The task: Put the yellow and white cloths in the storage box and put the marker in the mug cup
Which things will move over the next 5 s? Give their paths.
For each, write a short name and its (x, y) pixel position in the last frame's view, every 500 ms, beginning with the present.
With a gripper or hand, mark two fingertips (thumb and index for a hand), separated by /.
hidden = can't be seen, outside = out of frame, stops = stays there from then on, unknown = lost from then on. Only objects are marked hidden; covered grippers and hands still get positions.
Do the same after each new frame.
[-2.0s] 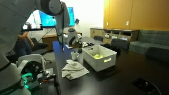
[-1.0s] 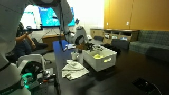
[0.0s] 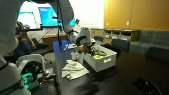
human hand on the left: (25, 30)/(27, 31) (25, 30)/(27, 31) (25, 30)/(27, 31) (25, 29)/(27, 31) (24, 26)/(27, 28) (23, 24)/(26, 25) (22, 25)/(25, 26) (21, 24)/(24, 25) (20, 27)/(23, 29) (17, 28)/(20, 30) outside
gripper: (92, 57)/(86, 55) (91, 59)/(85, 57) (92, 62)/(85, 59) (92, 64)/(85, 61) (94, 63)/(87, 60) (94, 59)/(86, 58) (90, 60)/(82, 59) (87, 63)/(79, 62) (85, 64)/(77, 62) (80, 65)/(73, 63) (77, 68)/(69, 65)

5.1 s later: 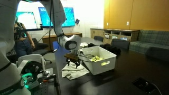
white cloth: (74, 70) (74, 70) (74, 70) (75, 70) (75, 71) (76, 71) (76, 73) (79, 75) (82, 75) (82, 71) (79, 70)
human hand on the left: outside outside outside outside outside outside outside (17, 20)/(19, 22) (16, 15)/(19, 17) (18, 16)/(21, 17) (25, 25)/(28, 26)
gripper: (76, 68)/(69, 66) (76, 70)/(69, 67) (80, 72)/(73, 70) (81, 72)/(74, 70) (81, 72)/(75, 70) (80, 71)/(78, 71) (79, 71)/(78, 71) (81, 70)/(80, 70) (83, 69)/(82, 68) (83, 61)/(83, 60) (78, 60)/(78, 59)

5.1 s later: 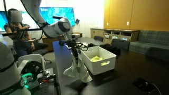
white cloth: (78, 70) (78, 74) (78, 77) (78, 77) (78, 77) (79, 78) (80, 77) (82, 74) (84, 71) (85, 65) (85, 56)
human hand on the left: (26, 26)/(29, 27) (25, 26)/(27, 27) (22, 26)/(25, 27) (18, 24)/(20, 26) (17, 25)/(19, 27) (18, 26)/(20, 27) (20, 25)/(21, 26) (22, 21)/(24, 23) (24, 18)/(26, 20) (26, 15)/(28, 17) (29, 12)/(31, 14)
gripper: (78, 60)/(77, 60) (80, 60)/(78, 60) (82, 60)/(76, 60) (79, 64)/(73, 63) (80, 70)/(73, 67) (84, 73)/(78, 71) (84, 73)/(82, 72) (85, 72)/(84, 72) (87, 61)/(86, 61) (86, 50)/(86, 50) (86, 40)/(86, 40)

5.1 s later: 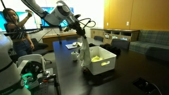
white cloth: (85, 54) (88, 46) (92, 39) (96, 45) (97, 56) (97, 59) stops
human hand on the left: (29, 11)/(32, 13) (34, 12)/(36, 13) (39, 15)/(42, 16) (41, 20)/(44, 21) (31, 18)/(34, 20) (19, 21)/(21, 22) (16, 24)/(18, 26) outside outside outside outside
gripper: (86, 38)/(85, 38) (86, 30)/(86, 30) (89, 22)/(88, 22) (95, 27)/(94, 27) (101, 34)/(97, 34) (101, 49)/(93, 48) (91, 68)/(83, 64) (86, 73)/(80, 68) (83, 72)/(79, 67) (84, 72)/(80, 67) (84, 71)/(80, 66)

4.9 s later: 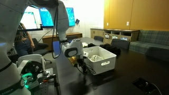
small dark tape roll: (85, 71) (85, 71) (85, 71) (85, 71) (85, 71) (84, 72) (84, 72) (83, 71) (80, 67) (79, 58) (77, 55)
human hand on the left: outside outside outside outside outside outside outside (21, 25)/(23, 26) (24, 25)/(26, 26) (27, 26)/(29, 28) (28, 27)/(30, 28)
gripper: (84, 71)/(80, 67) (85, 71)/(81, 67) (85, 71)/(81, 67) (86, 72)/(82, 68) (85, 73)/(81, 69) (85, 73)/(81, 69) (84, 73)/(82, 71) (85, 73)/(82, 71) (82, 68)/(78, 67) (81, 59)/(77, 59) (80, 55)/(76, 56)

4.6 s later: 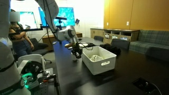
small dark tape roll: (79, 57) (77, 55) (75, 52) (74, 51) (74, 51) (74, 52) stops
human hand on the left: (28, 27)/(30, 28) (28, 27)/(30, 28) (29, 27)/(31, 28) (30, 27)/(32, 29) (29, 27)/(31, 29) (29, 27)/(31, 29) (29, 27)/(31, 28) (29, 23)/(31, 25) (26, 22)/(28, 24) (23, 21)/(25, 22) (20, 16)/(23, 18)
gripper: (81, 58)/(77, 58) (79, 55)/(76, 56) (77, 53)/(74, 54) (77, 52)/(73, 52) (76, 52)/(73, 53) (76, 52)/(73, 53) (78, 52)/(72, 52) (78, 51)/(73, 52) (83, 48)/(77, 50) (91, 56)/(85, 56) (92, 64)/(85, 61)

